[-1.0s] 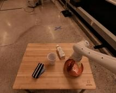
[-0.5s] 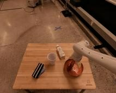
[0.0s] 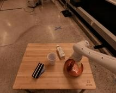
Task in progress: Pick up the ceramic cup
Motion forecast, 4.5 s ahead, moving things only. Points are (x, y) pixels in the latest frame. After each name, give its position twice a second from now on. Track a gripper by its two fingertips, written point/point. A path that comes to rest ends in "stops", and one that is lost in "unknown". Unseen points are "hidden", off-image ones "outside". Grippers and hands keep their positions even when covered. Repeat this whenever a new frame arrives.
translucent plastic cup: (52, 59) (52, 59) (52, 59) (52, 59) (52, 59) (52, 59) (52, 59) (53, 59) (53, 59) (53, 56)
robot's right gripper: (77, 68)/(68, 60) (77, 68)/(68, 60) (77, 68)/(68, 60) (75, 64)/(66, 56) (70, 62)/(59, 54) (65, 63)/(54, 57) (62, 65)/(51, 60) (58, 63)/(53, 61) (56, 61)/(55, 61) (57, 59)/(56, 58)

